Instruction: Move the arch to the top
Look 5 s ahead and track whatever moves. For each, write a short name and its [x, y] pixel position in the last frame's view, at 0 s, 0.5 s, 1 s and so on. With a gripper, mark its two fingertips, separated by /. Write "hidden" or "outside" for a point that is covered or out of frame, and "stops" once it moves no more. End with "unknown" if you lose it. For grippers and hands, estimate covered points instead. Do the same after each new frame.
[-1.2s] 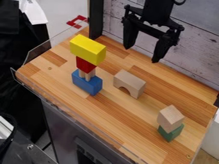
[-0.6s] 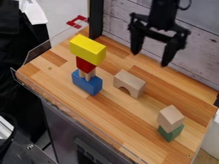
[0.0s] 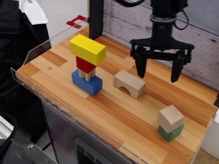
wooden arch block: [129, 84] [129, 84] [129, 84] [129, 84] [129, 84] [129, 84] [128, 85] [129, 83] [137, 83] [146, 84] [155, 85]
black robot gripper: [142, 77]/[174, 81] [135, 82]/[167, 81] [137, 81]/[165, 76] [133, 80]/[158, 72] [129, 84]/[150, 74] [125, 90]/[142, 78] [126, 93]/[139, 83] [128, 90]/[140, 82] [134, 91]/[147, 82] [142, 94]/[155, 83] [149, 97]/[164, 85]

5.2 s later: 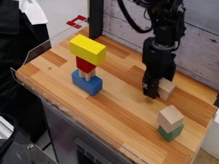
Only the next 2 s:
black robot gripper: [152, 98]/[167, 85] [149, 80]/[172, 76] [145, 63]/[176, 67] [147, 58]/[175, 72] [153, 63]/[173, 83]

